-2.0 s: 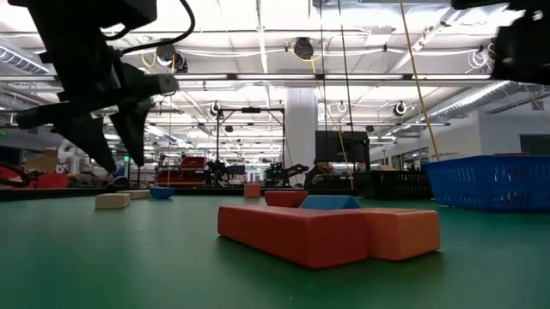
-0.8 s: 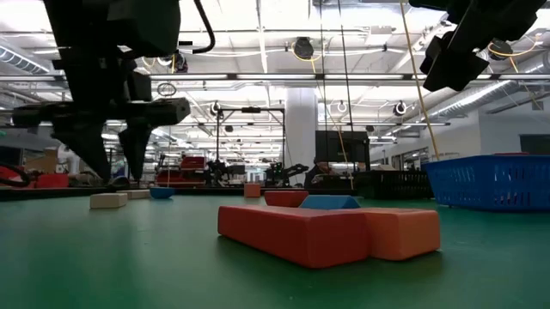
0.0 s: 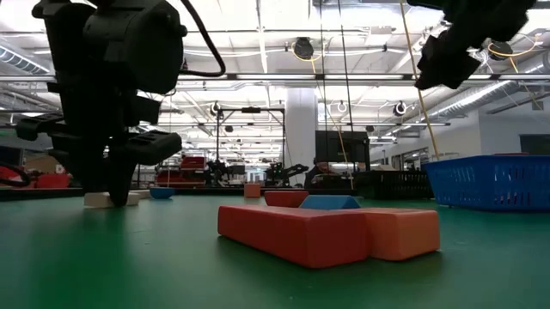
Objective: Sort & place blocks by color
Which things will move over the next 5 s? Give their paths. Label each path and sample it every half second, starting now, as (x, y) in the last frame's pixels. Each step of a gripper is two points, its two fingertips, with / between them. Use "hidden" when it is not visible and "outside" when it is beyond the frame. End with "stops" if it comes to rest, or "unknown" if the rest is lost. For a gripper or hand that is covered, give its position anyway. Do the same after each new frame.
natural wooden block: (111, 200) hidden hidden (278, 90) (297, 95) (339, 108) (381, 122) (403, 135) hidden hidden hidden
robot's left gripper: (100, 201)/(116, 205) (188, 157)/(197, 157) (266, 95)/(271, 92) (273, 95)/(278, 93) (275, 91)/(282, 89) (265, 87)/(273, 88) (229, 106)/(236, 110) (186, 133)/(194, 137) (172, 147)/(182, 150) (216, 135)/(224, 136) (220, 132)/(229, 131)
robot's right gripper: (435, 52)/(418, 84) (356, 70)/(368, 96) (298, 62)/(311, 97) (276, 63)/(286, 95) (278, 85)/(280, 91) (319, 116)/(322, 121) (382, 110)/(385, 112) (398, 132)/(402, 132) (391, 134)/(404, 135) (380, 130)/(395, 134) (356, 113)/(370, 122)

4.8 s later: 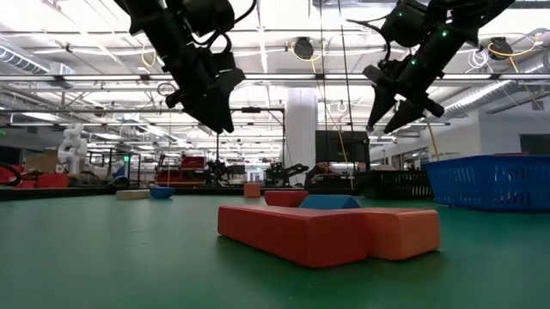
robot's left gripper: (223, 132)/(232, 131) (212, 130)/(221, 129) (198, 109)/(206, 102) (183, 107)/(189, 99) (153, 118)/(156, 114) (163, 105)/(168, 100) (165, 71)/(170, 63) (163, 53)/(166, 44) (158, 46)/(159, 38) (177, 72)/(179, 70) (238, 116)/(242, 119)
robot's right gripper: (369, 124)/(383, 131) (332, 77)/(343, 92) (285, 98)/(298, 113) (255, 134)/(270, 142) (244, 145)/(259, 155) (251, 154)/(273, 165) (247, 169)/(271, 178) (248, 173)/(271, 176) (245, 169)/(264, 175) (267, 148)/(285, 152) (317, 98)/(332, 104)

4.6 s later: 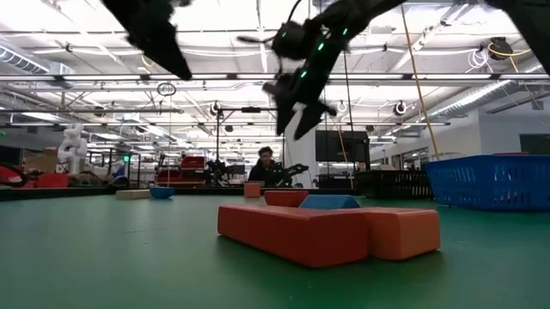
small orange block: (252, 191) (252, 191) (252, 191) (252, 191) (252, 190) (233, 183) (146, 148) (58, 113) (5, 93) hidden hidden
robot's left gripper: (188, 79)/(191, 79) (246, 127)/(251, 129) (252, 166)/(258, 168) (249, 174)/(256, 177) (249, 190)/(253, 195) (247, 185)/(251, 187) (241, 147)/(243, 144) (111, 121)/(106, 107) outside outside outside
robot's right gripper: (277, 137)/(294, 141) (322, 93)/(337, 98) (338, 106)/(351, 113) (346, 106)/(361, 115) (344, 103)/(359, 112) (344, 103)/(359, 112) (351, 125)/(367, 135) (324, 76)/(333, 98) (305, 38)/(311, 69) (302, 55)/(311, 87) (279, 100)/(292, 129)

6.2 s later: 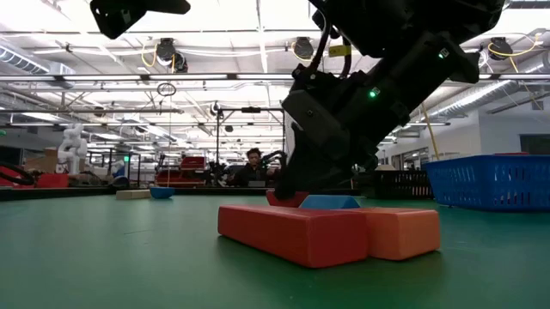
red semicircle block: (287, 199) (303, 166) (330, 140) (403, 143) (475, 146) hidden hidden hidden hidden hidden hidden
robot's left gripper: (189, 6)/outside (199, 1)/outside (214, 16)/outside (221, 19)/(224, 3) (221, 19)/(224, 3) (221, 19)/(224, 3) (221, 19)/(224, 3) (221, 19)/(224, 2) (223, 15)/outside (223, 14)/outside (220, 11)/outside
robot's right gripper: (279, 194)/(294, 197) (283, 199)/(291, 201) (322, 117)/(327, 123) (408, 91)/(413, 96) (466, 118)/(474, 120) (510, 163)/(522, 162) (505, 163)/(519, 162) (507, 163)/(526, 164) (438, 70)/(452, 99) outside outside

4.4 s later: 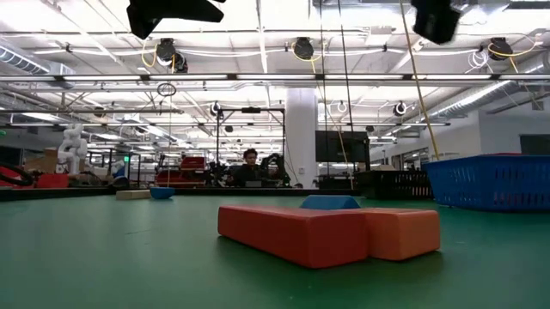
long red block: (293, 234) (293, 234) (293, 234) (293, 234) (289, 235) (286, 236) (281, 238) (276, 242) (271, 239) stops
long orange block: (385, 232) (385, 232) (385, 232) (385, 232) (385, 232) (385, 232) (376, 229) (361, 223) (350, 230) stops
robot's left gripper: (223, 14)/outside (221, 13)/outside (215, 6)/outside (213, 4)/outside outside outside outside outside outside outside outside
robot's right gripper: outside outside outside/(350, 27) (359, 51)/(340, 102) (342, 185)/(317, 193) (326, 156)/(299, 168) (327, 146)/(296, 159) (302, 215)/(277, 209) (287, 229)/(281, 233) (289, 233)/(287, 237) (309, 247)/(299, 245)

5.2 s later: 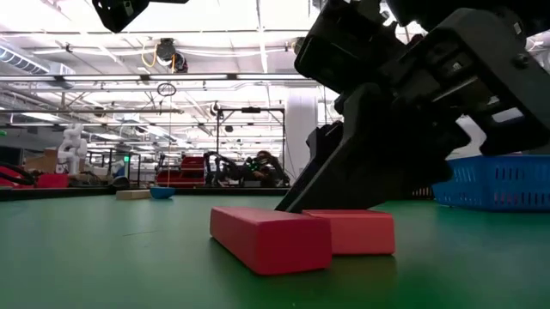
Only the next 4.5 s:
blue triangular block: hidden (343, 183) (464, 43) hidden hidden hidden hidden hidden hidden hidden
robot's left gripper: outside outside outside outside outside (189, 6)/outside (209, 75)/(214, 65) (169, 137)/(178, 137) (122, 176)/(132, 179) (141, 180)/(150, 182)
robot's right gripper: (313, 252)/(300, 244) (310, 223)/(304, 224) (422, 38)/(422, 70) outside outside outside outside outside (433, 100)/(428, 130) (399, 116)/(397, 138)

